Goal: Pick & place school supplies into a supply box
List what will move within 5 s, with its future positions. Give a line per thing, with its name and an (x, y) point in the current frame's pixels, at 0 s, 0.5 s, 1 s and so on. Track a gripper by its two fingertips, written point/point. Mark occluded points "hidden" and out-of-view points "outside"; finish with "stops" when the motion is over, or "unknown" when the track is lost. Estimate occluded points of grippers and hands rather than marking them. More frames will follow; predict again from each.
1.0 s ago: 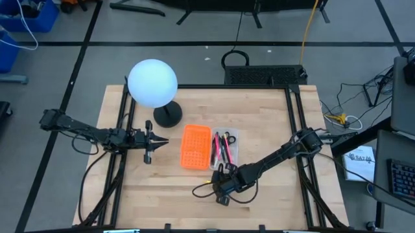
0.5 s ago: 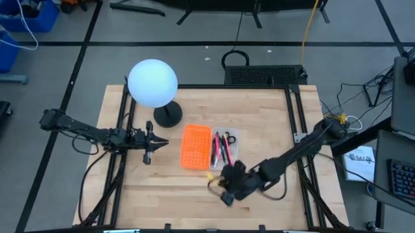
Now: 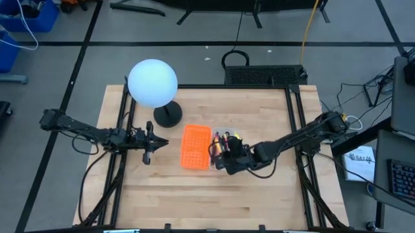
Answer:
robot's left gripper: (169, 141)/(168, 143) (168, 140)/(168, 142) (168, 140)/(168, 142) (165, 146)/(165, 147) (160, 147)/(160, 147) (165, 142)/(165, 142) (165, 134)/(165, 134) (165, 136)/(165, 136) stops
robot's right gripper: (219, 154)/(220, 154) (224, 146)/(224, 146) (222, 148)/(226, 147) (226, 141)/(228, 138) (252, 141)/(252, 141) (260, 141)/(260, 141) stops

